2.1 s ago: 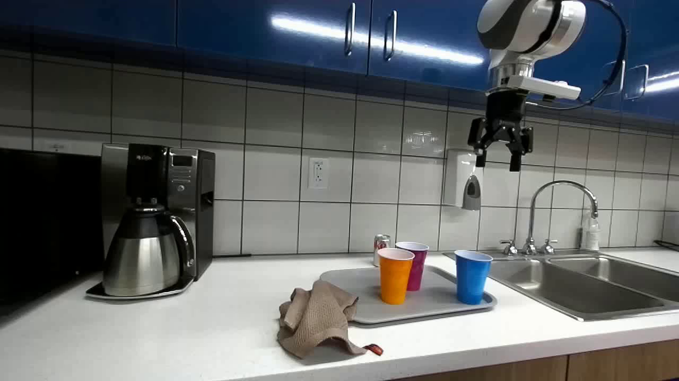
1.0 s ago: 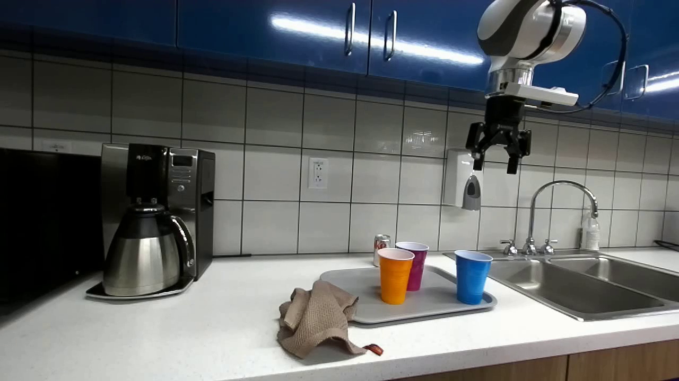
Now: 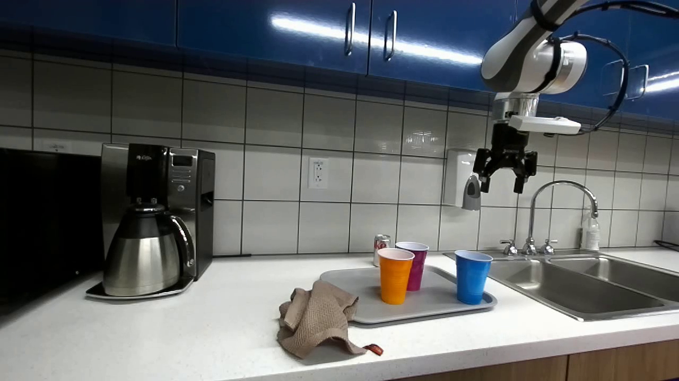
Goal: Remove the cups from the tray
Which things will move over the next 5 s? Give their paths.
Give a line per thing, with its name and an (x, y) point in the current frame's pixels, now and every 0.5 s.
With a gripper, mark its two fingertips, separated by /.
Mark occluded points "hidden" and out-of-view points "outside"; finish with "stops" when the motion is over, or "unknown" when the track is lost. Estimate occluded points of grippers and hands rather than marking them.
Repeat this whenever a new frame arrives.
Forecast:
blue plastic cup: (472, 276) (472, 276) (472, 276) (472, 276) (472, 276) (472, 276) (472, 276) (472, 276) (473, 275) (470, 270) (466, 256)
gripper: (516, 192)/(487, 192) (513, 203)/(484, 204) (510, 218)/(482, 219) (508, 228)/(480, 230) (506, 239)/(478, 241) (503, 248)/(475, 251) (501, 257)/(473, 260) (498, 266)/(475, 269) (489, 270)/(483, 270) (483, 267)/(482, 267) (477, 250)/(476, 250)

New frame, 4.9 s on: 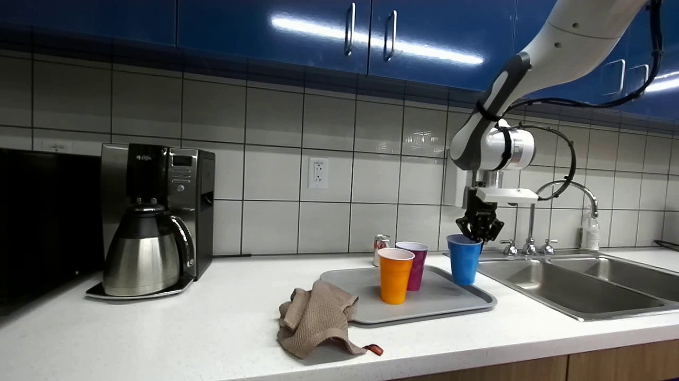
blue plastic cup: (465, 258) (472, 242) (483, 239) (496, 243) (503, 254) (510, 264) (515, 274) stops
gripper: (478, 253)/(476, 253) (482, 236)/(480, 236) (500, 233)/(499, 233) (511, 238)/(509, 238) (517, 250)/(516, 250) (525, 261)/(524, 261) (532, 267)/(526, 266) (543, 263)/(519, 262) (545, 245)/(515, 244) (540, 230)/(510, 229) (518, 223)/(491, 221)

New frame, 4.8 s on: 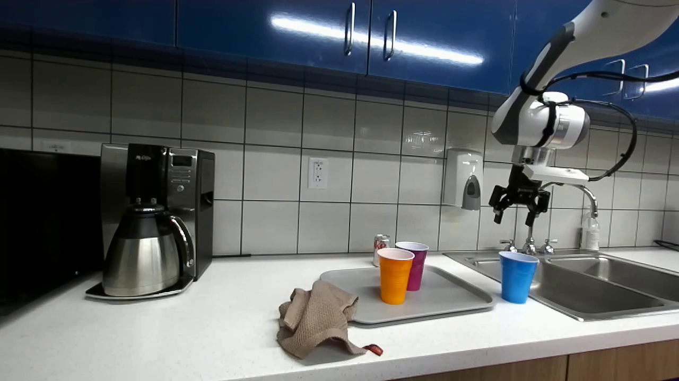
gripper: (528, 225)/(500, 224) (503, 222)/(477, 220) (478, 221)/(454, 220) (456, 225)/(432, 224) (445, 234)/(423, 233) (443, 242)/(420, 242) (442, 249)/(420, 250) (439, 255)/(421, 256) (431, 259)/(425, 259) (426, 256)/(425, 256) (428, 248)/(427, 248)

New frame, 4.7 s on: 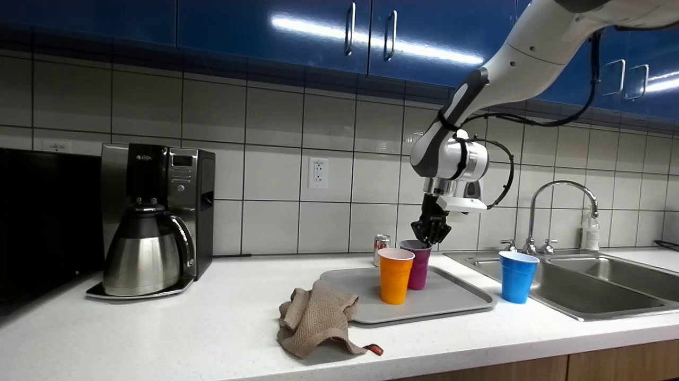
purple plastic cup: (415, 264) (423, 255) (431, 247) (440, 239) (446, 244) (452, 249) (457, 253) stops
gripper: (426, 255)/(425, 255) (429, 242)/(428, 242) (437, 232)/(436, 232) (452, 233)/(451, 233) (464, 237)/(463, 237) (468, 242)/(466, 242) (468, 248)/(467, 248) (471, 250)/(469, 250) (479, 250)/(463, 249) (484, 245)/(461, 244) (484, 236)/(461, 235)

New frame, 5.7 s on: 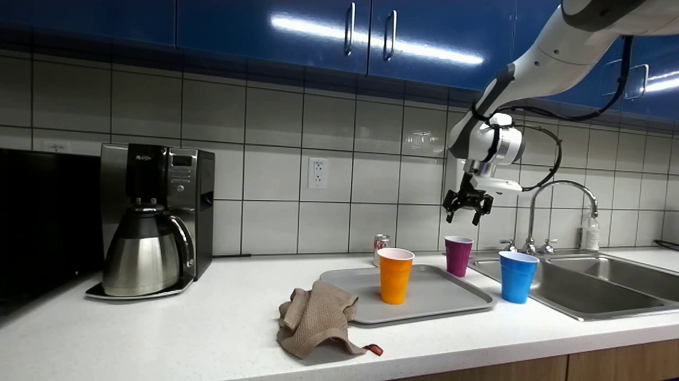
gripper: (474, 224)/(451, 223) (461, 224)/(437, 222) (448, 226)/(425, 224) (438, 232)/(414, 230) (426, 238)/(404, 238) (424, 250)/(403, 250) (429, 260)/(407, 261) (432, 269)/(410, 269) (427, 274)/(410, 275) (417, 278)/(414, 278) (414, 276)/(413, 276)

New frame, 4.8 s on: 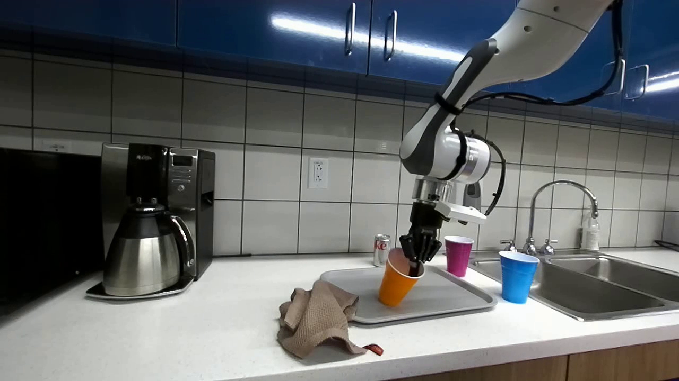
orange plastic cup: (399, 276) (397, 268) (406, 256) (422, 252) (440, 253) (459, 255) (471, 261) (480, 268) (489, 275) (492, 283) (495, 292)
gripper: (415, 277)/(414, 277) (412, 271)/(411, 271) (419, 256)/(418, 256) (439, 248)/(438, 248) (458, 249)/(457, 248) (476, 253)/(475, 253) (491, 257)/(490, 257) (501, 264)/(500, 264) (506, 270)/(505, 270) (510, 277)/(509, 277) (514, 286)/(513, 286)

